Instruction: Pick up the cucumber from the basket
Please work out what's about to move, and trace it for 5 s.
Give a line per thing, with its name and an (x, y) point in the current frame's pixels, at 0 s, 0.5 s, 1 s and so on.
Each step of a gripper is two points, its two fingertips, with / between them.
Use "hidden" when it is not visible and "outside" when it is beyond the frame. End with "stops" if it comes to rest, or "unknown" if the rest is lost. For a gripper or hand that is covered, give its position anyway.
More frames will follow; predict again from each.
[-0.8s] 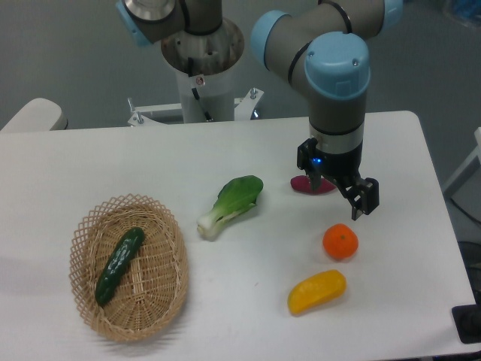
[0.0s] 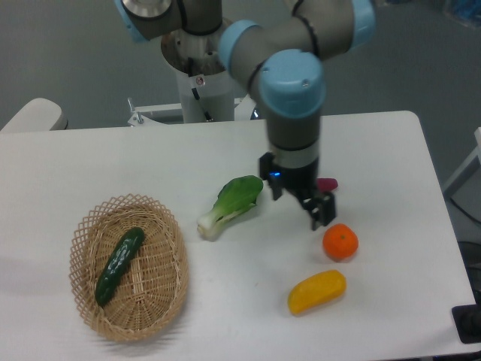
dark green cucumber: (119, 265) (119, 265) (119, 265) (119, 265) (119, 265) (119, 265) (119, 266) (119, 267) (116, 272) (145, 279) (235, 261)
gripper: (320, 225)/(285, 197) (241, 235)/(202, 214) (182, 247)/(139, 238) (151, 262)/(110, 253) (139, 263)/(101, 252) (136, 262)/(101, 247) (136, 265)/(104, 252) (128, 264)/(112, 258) (124, 267)/(111, 262) (152, 276)/(137, 269) (243, 258)/(228, 251)

